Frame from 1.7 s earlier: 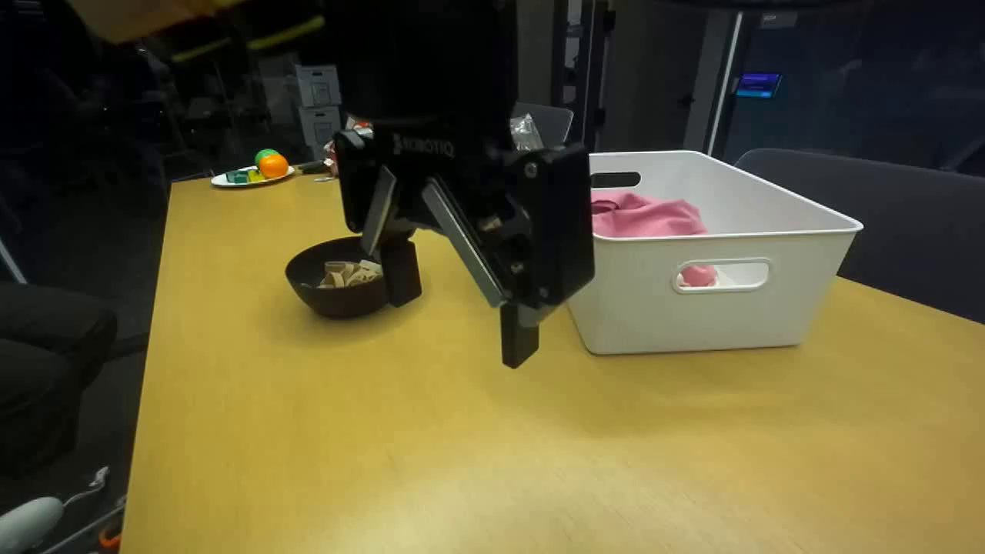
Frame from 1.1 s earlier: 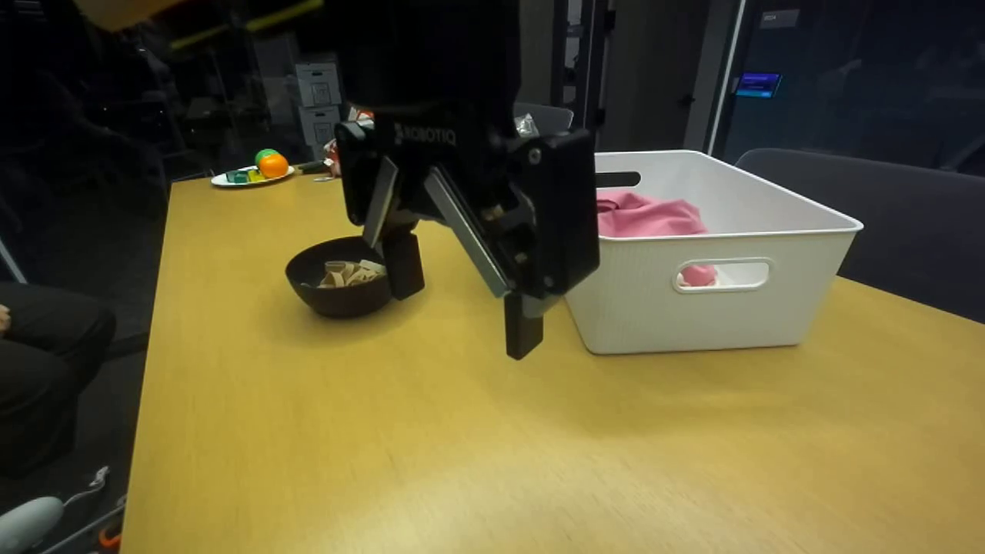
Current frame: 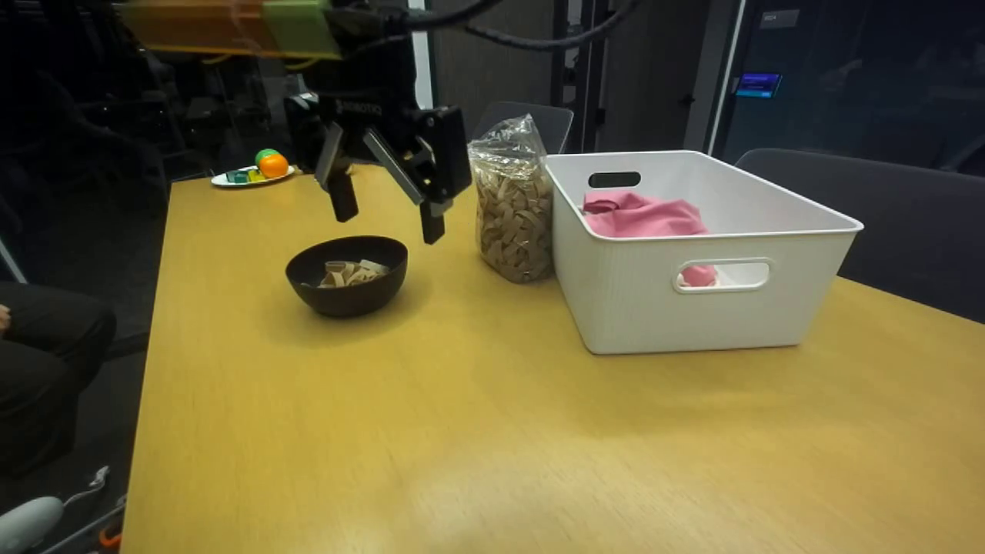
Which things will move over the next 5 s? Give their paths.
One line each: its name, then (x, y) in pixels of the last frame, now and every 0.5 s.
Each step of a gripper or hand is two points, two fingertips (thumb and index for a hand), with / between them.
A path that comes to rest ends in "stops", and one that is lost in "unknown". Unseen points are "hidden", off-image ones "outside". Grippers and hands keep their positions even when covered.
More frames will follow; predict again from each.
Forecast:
bunch of tan rubber bands: (345, 272) (345, 272) (345, 272) (345, 272) (345, 272) (345, 272) (344, 273) (341, 276) (338, 279) (343, 265) (362, 226)
person's hand: (8, 311)/(8, 323) (8, 311)/(8, 323) (5, 310)/(5, 322) (5, 306)/(6, 318) (16, 291)/(19, 302) (26, 276)/(32, 286) (33, 266)/(41, 275) (30, 271)/(39, 280) (27, 276)/(36, 286) (22, 286)/(30, 296) (18, 292)/(26, 302)
gripper: (433, 239)/(352, 221) (401, 219)/(327, 210) (384, 212)/(317, 210) (380, 219)/(317, 227) (381, 232)/(318, 240) (381, 254)/(319, 260) (370, 269)/(310, 270) (368, 282)/(312, 282) (360, 288)/(337, 288) (360, 275)/(355, 275) (371, 227)/(366, 228)

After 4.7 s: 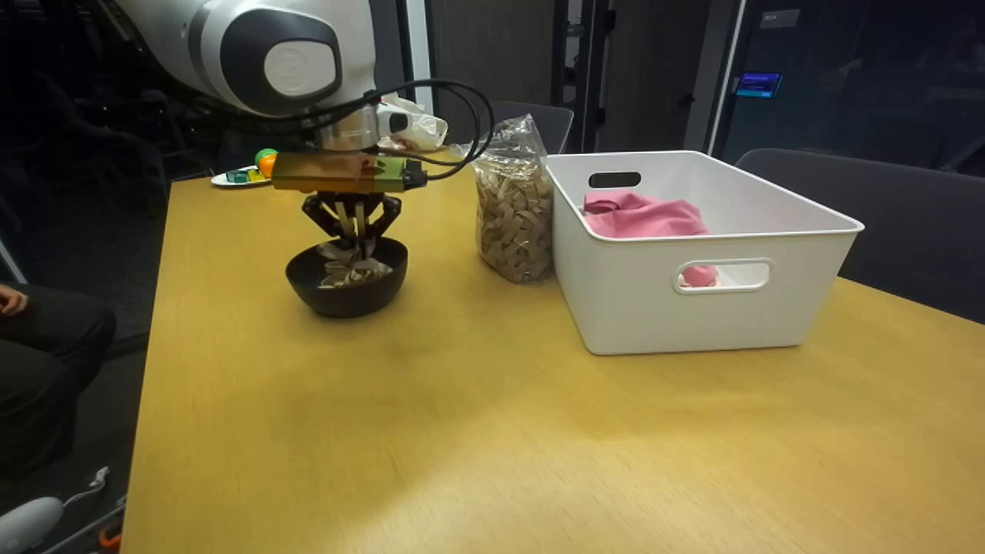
bunch of tan rubber bands: (348, 254) (375, 201) (403, 149) (436, 131) (473, 135) (504, 138) (511, 150) (509, 158) stops
gripper: (363, 257)/(357, 257) (383, 196)/(378, 196) (408, 138)/(403, 139) (438, 107)/(434, 108) (482, 123)/(478, 125) (518, 130)/(513, 132) (529, 132)/(508, 143) (535, 114)/(485, 137) (496, 108)/(439, 118) (426, 171)/(365, 165) (404, 228)/(346, 231)

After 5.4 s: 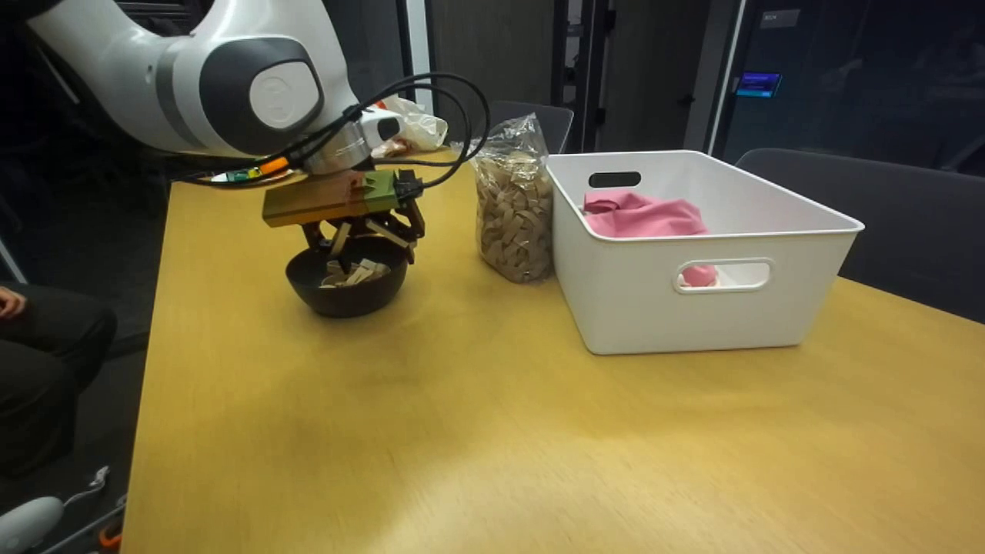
black bowl: (348, 277) (348, 277) (348, 277) (348, 277) (348, 277) (348, 277) (351, 279) (363, 277) (367, 276) (371, 275) (375, 274)
bunch of tan rubber bands: (357, 275) (357, 275) (357, 275) (357, 275) (357, 275) (357, 275) (357, 279) (366, 279) (376, 271) (387, 262) (397, 254)
bunch of tan rubber bands: (362, 275) (362, 275) (362, 275) (362, 275) (362, 275) (362, 275) (363, 279) (370, 279) (375, 277) (379, 274) (383, 272)
gripper: (408, 260)/(350, 269) (408, 272)/(350, 283) (437, 242)/(381, 263) (395, 243)/(338, 259) (388, 249)/(331, 264) (392, 260)/(335, 273) (391, 290)/(333, 301) (383, 297)/(348, 303) (373, 297)/(369, 298) (386, 289)/(381, 290) (400, 251)/(395, 252)

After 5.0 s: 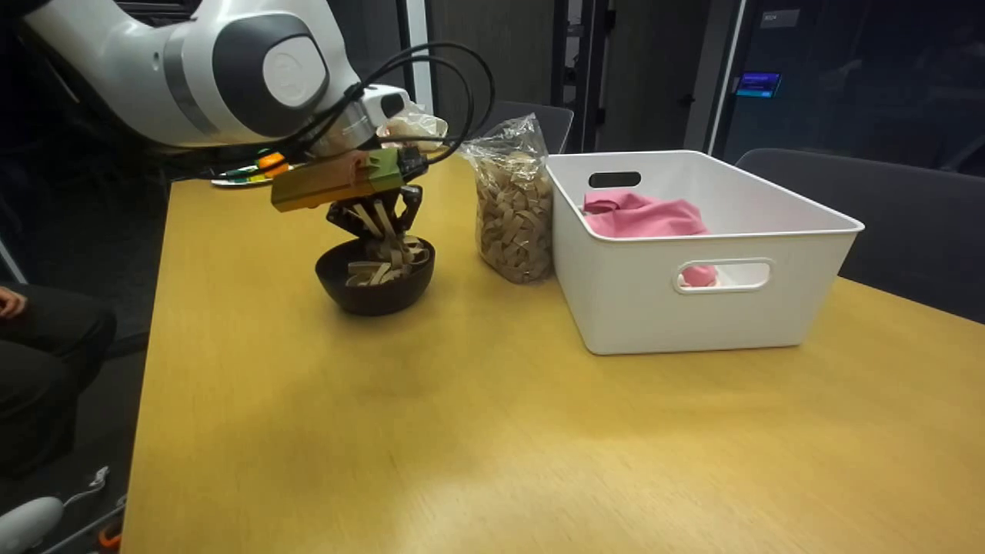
bunch of tan rubber bands: (397, 254) (409, 205) (421, 168) (436, 149) (451, 130) (468, 123) (482, 133) (495, 130) (499, 137) (494, 146) (484, 145)
gripper: (400, 251)/(395, 252) (414, 198)/(409, 200) (427, 154)/(422, 156) (439, 120)/(435, 122) (452, 112)/(447, 114) (475, 119)/(471, 122) (488, 135)/(484, 138) (499, 126)/(496, 129) (502, 135)/(499, 139) (505, 124)/(488, 147) (506, 95)/(474, 142)

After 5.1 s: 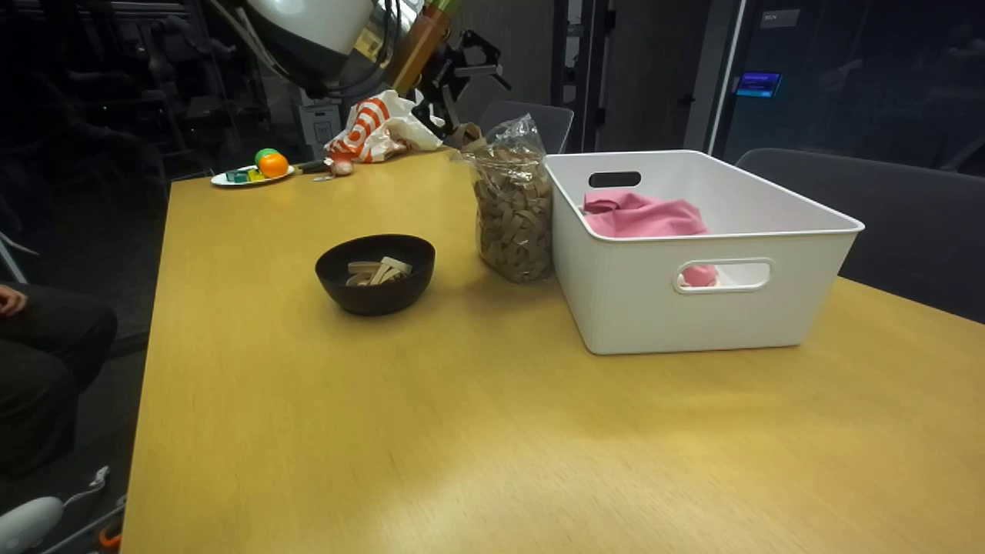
gripper: (507, 90)/(476, 138) (514, 77)/(487, 127) (509, 82)/(479, 131) (484, 131)/(434, 164) (430, 206)/(369, 219) (418, 218)/(360, 230) (403, 236)/(345, 242) (399, 244)/(340, 249) (393, 260)/(336, 264) (401, 268)/(344, 271) (408, 273)/(352, 275)

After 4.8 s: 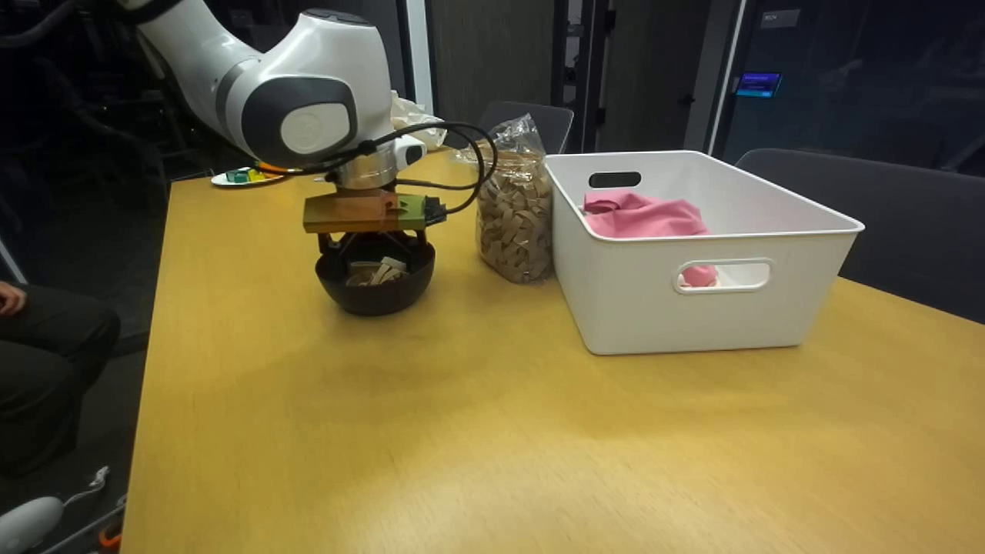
bunch of tan rubber bands: (383, 272) (383, 272) (386, 272) (388, 272) (395, 264) (407, 223) (416, 162) (434, 121) (474, 134) (490, 136) (490, 142)
gripper: (406, 269)/(350, 271) (407, 281)/(352, 283) (398, 281)/(368, 282) (389, 280)/(385, 280) (399, 270)/(394, 270) (411, 226)/(405, 226) (426, 168)/(420, 169) (440, 121)/(434, 123) (481, 135)/(475, 137) (505, 132)/(486, 140) (515, 117)/(469, 139)

